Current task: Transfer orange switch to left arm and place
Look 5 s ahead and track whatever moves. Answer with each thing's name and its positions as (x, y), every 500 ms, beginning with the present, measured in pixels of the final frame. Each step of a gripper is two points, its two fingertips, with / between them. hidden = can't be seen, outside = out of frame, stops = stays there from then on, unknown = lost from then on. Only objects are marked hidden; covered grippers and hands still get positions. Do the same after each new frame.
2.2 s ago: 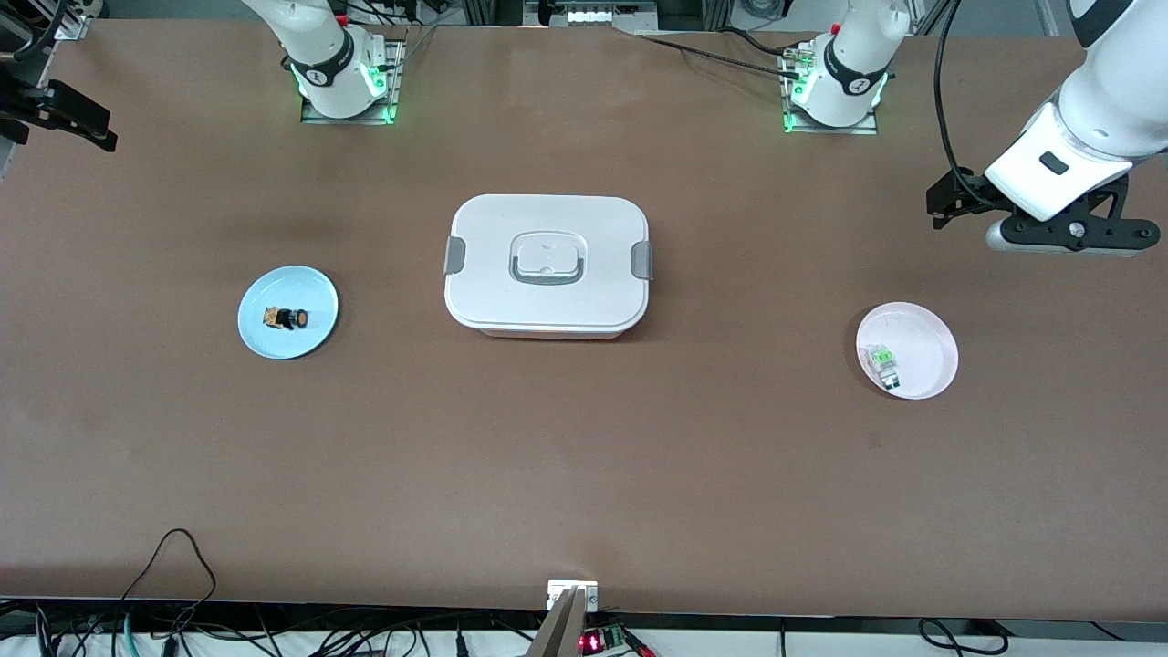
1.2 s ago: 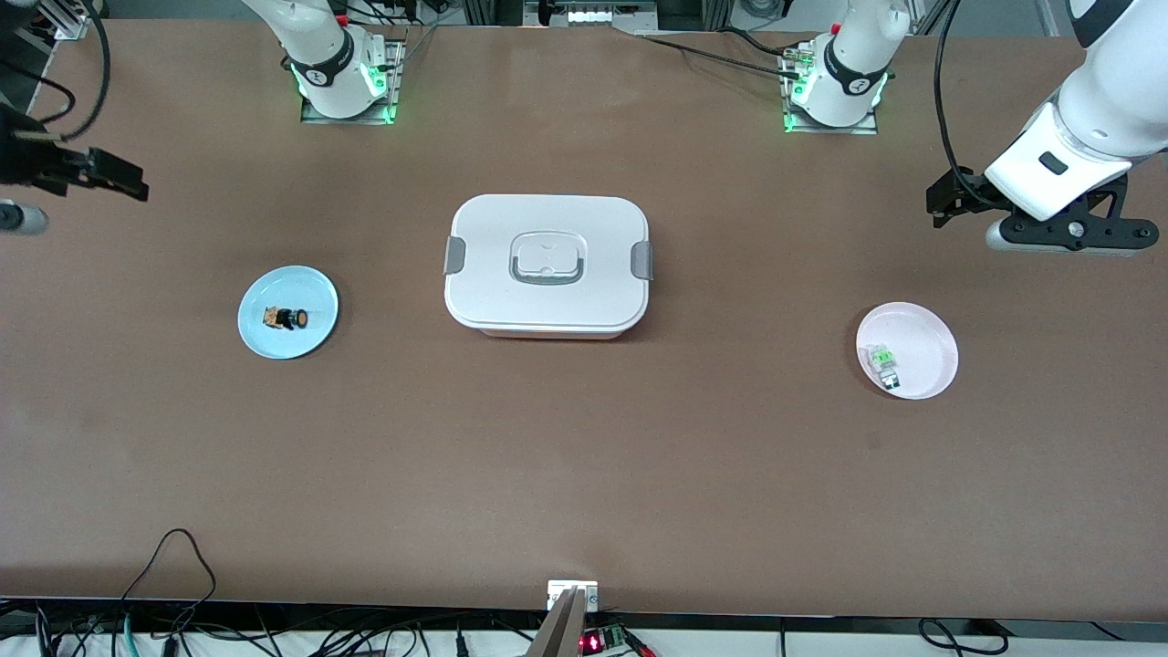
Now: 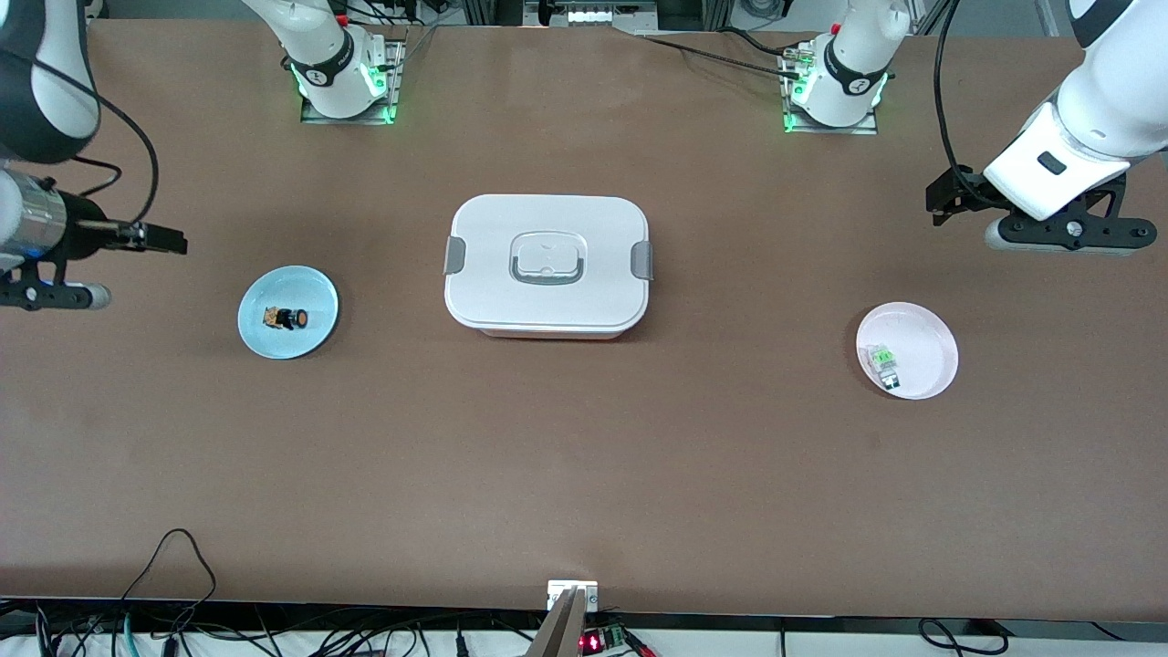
robot's right gripper: (118, 245)/(183, 249) (178, 293)/(234, 296) (227, 291)/(277, 292) (241, 303)/(289, 304) (254, 313)/(300, 314) (261, 312)/(306, 313) (259, 316)/(305, 317) (261, 316)/(306, 316) (264, 324)/(299, 320) (258, 334)/(294, 327) (272, 327)/(309, 315)

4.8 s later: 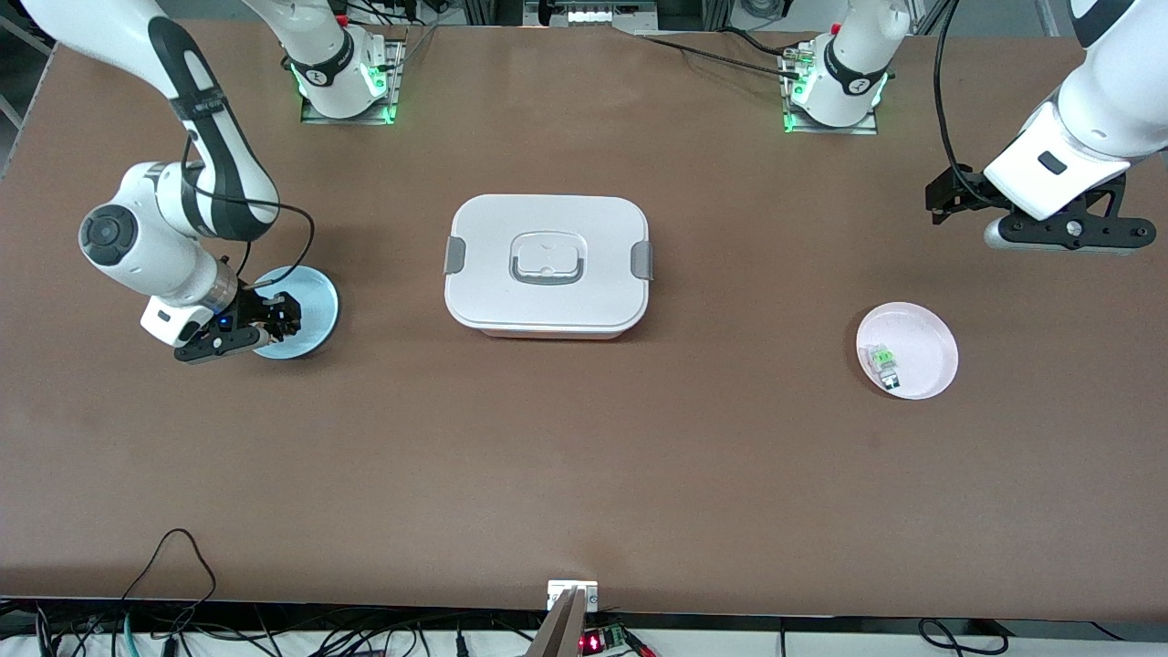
orange and black switch: (283, 319) (291, 313) (324, 311) (362, 297) (407, 275) (483, 246) (526, 235) (564, 226) (602, 217) (610, 216) (612, 216)
robot's left gripper: (937, 218)/(1015, 221) (937, 218)/(1015, 221) (936, 215)/(1014, 219) (927, 203)/(1002, 208) (899, 167)/(965, 176) (857, 174)/(911, 189) (793, 199)/(824, 224) (764, 225)/(761, 265) (672, 235)/(662, 277) (648, 230)/(638, 261) (629, 215)/(621, 239)
robot's right gripper: (257, 335)/(294, 325) (279, 322)/(314, 305) (313, 330)/(343, 299) (357, 324)/(377, 280) (408, 306)/(417, 257) (493, 277)/(494, 228) (531, 258)/(531, 209) (581, 252)/(583, 203) (614, 242)/(618, 193) (623, 243)/(626, 194) (625, 241)/(628, 193)

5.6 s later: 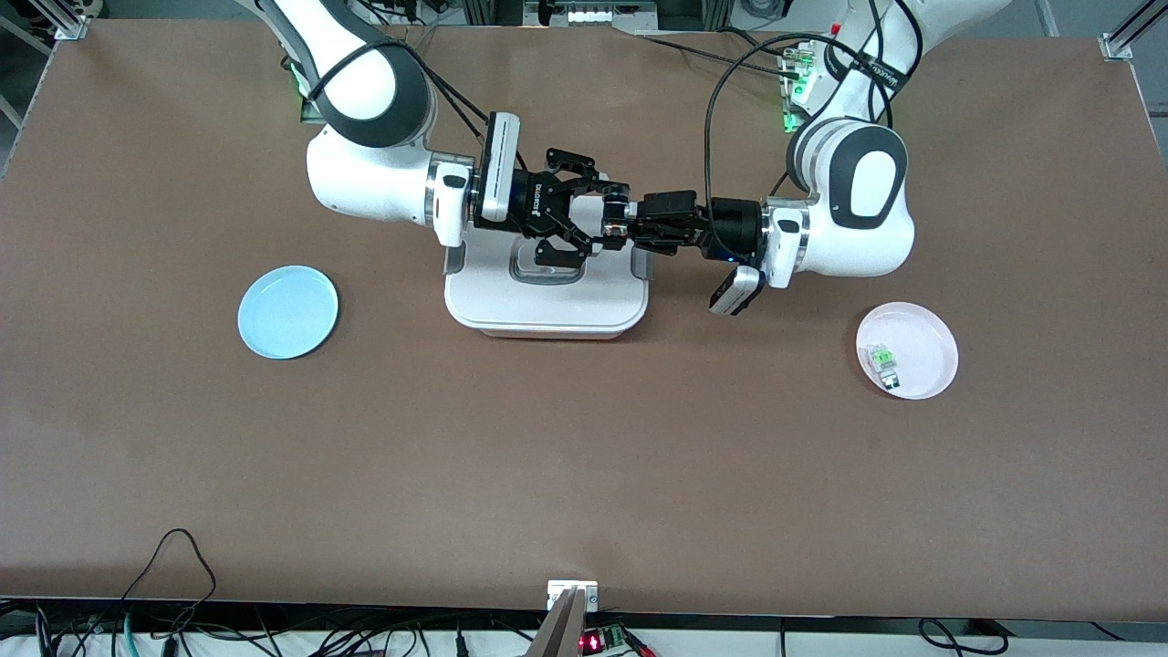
orange and black switch: (615, 217) (620, 219) (653, 228) (731, 257) (815, 287) (878, 307) hidden hidden hidden hidden hidden
robot's left gripper: (604, 213)/(602, 226) (607, 214)/(604, 227) (638, 224)/(637, 238) (717, 248)/(724, 266) (805, 278)/(817, 297) (887, 303)/(899, 323) (916, 345)/(923, 366) (938, 348)/(944, 369) (918, 348)/(923, 368) (914, 338)/(924, 374) (920, 329)/(933, 378)
robot's right gripper: (625, 243)/(628, 194) (623, 246)/(627, 190) (588, 278)/(599, 212) (540, 310)/(555, 243) (491, 317)/(508, 252) (387, 341)/(429, 293) (299, 304)/(355, 279) (241, 243)/(309, 245) (128, 210)/(202, 226) (78, 240)/(150, 252) (65, 218)/(136, 231)

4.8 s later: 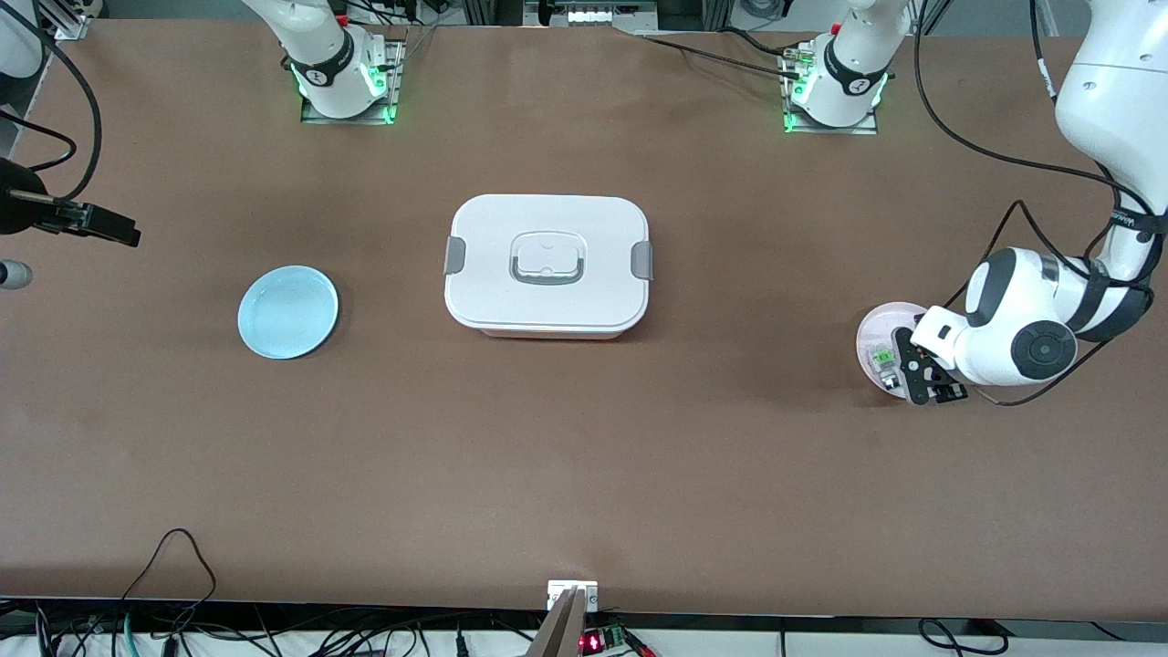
robot's left gripper: (915, 335)/(927, 382) (940, 325)/(960, 375) (919, 305)/(958, 346) (907, 288)/(965, 319) (966, 267)/(1038, 279) (983, 267)/(1058, 274) (975, 288)/(1049, 294) (969, 266)/(1041, 271) stops
robot's right gripper: (62, 227)/(134, 239) (73, 193)/(142, 203) (67, 199)/(135, 205) (48, 174)/(120, 182) (46, 153)/(120, 160) (47, 149)/(120, 157) (42, 148)/(115, 156) stops

